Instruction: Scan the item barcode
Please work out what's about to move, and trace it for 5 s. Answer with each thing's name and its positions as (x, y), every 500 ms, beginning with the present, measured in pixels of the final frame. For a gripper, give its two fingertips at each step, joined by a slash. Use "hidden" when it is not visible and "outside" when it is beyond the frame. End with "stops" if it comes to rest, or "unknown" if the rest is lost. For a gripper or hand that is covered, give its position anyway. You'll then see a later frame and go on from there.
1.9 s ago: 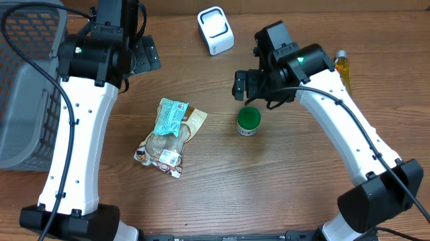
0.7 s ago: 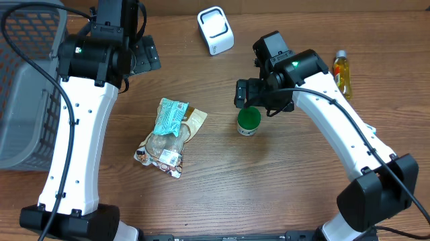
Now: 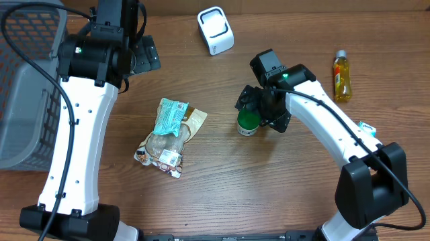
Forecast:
robot's right gripper: (242, 110)/(270, 125) (236, 112)/(262, 127) (242, 113)/(264, 125) (244, 119)/(262, 125) (242, 125)/(260, 124) (237, 125)/(264, 123) (234, 123)/(265, 122) (232, 122)/(263, 122) (234, 118)/(264, 124) stops

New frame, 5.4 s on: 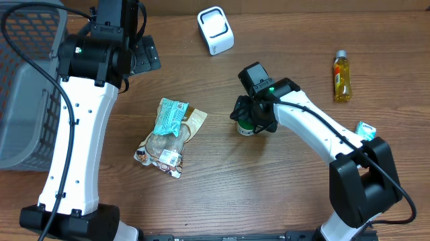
small jar with green lid: (247, 121) (245, 125) (240, 134) (239, 137) stops
robot's right gripper: (239, 117)/(262, 124) (239, 120)/(258, 125) (231, 139)/(249, 134) (224, 136)/(254, 128) (218, 128)/(249, 129) (228, 123)/(258, 132) (224, 128)/(256, 131) (225, 138)/(252, 136) (227, 143)/(252, 140) (225, 142)/(253, 140) (230, 141)/(248, 141)

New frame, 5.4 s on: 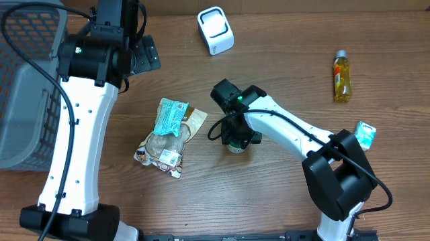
small jar with green lid: (237, 139) (240, 139) (243, 138) (241, 133) (231, 123) (221, 113) (217, 110) (216, 110) (217, 87) (218, 46) (211, 16)
robot's right gripper: (230, 141)/(248, 141) (230, 141)/(249, 141) (232, 141)/(250, 141) (238, 132)/(257, 133) (231, 118)/(250, 119) (215, 112)/(232, 113) (210, 105)/(227, 105) (208, 107)/(225, 108) (212, 92)/(229, 94) (213, 42)/(231, 42) (203, 22)/(220, 18)

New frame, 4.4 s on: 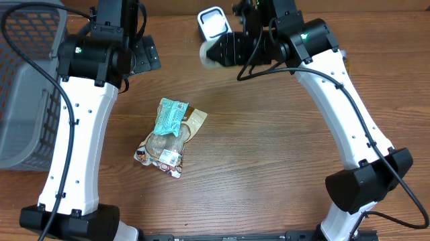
small jar with green lid: (219, 54) (213, 16) (204, 14) (208, 8) (212, 3) (238, 17) (304, 82) (320, 103) (330, 116) (334, 125) (334, 125)
robot's right gripper: (213, 53)/(230, 53) (206, 21)/(223, 18) (199, 21)/(215, 17) (206, 5)/(223, 0) (209, 10)/(226, 5) (234, 14)/(254, 9) (301, 87)/(321, 88) (329, 102)/(349, 108) (332, 106)/(351, 112) (326, 106)/(359, 116) (314, 83)/(345, 97)

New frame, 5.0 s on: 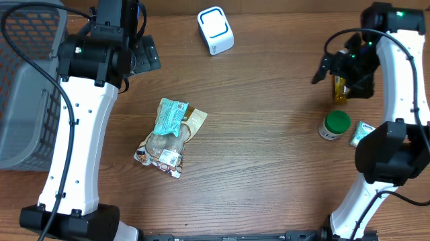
robot's left gripper: (106, 67)/(146, 56) (106, 67)/(146, 56) (106, 67)/(146, 56) (106, 67)/(146, 56) (106, 67)/(146, 56) (105, 67)/(145, 56) (33, 93)/(78, 69) (31, 97)/(75, 73) stops
robot's right gripper: (314, 83)/(345, 97) (268, 90)/(299, 97) (225, 100)/(256, 99) (221, 102)/(252, 101) stops

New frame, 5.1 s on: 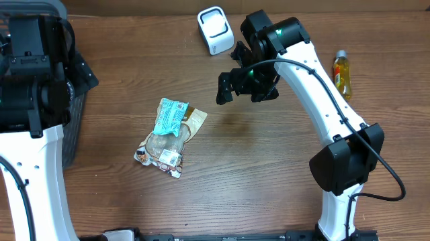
robot's right gripper: (221, 102)/(252, 101) (221, 102)/(252, 101) (221, 102)/(252, 101) (218, 96)/(248, 94) (215, 89)/(239, 89) (198, 93)/(216, 96) (173, 118)/(186, 122) (165, 120)/(179, 125) (169, 116)/(184, 122) (173, 115)/(187, 119) (178, 121)/(178, 121)

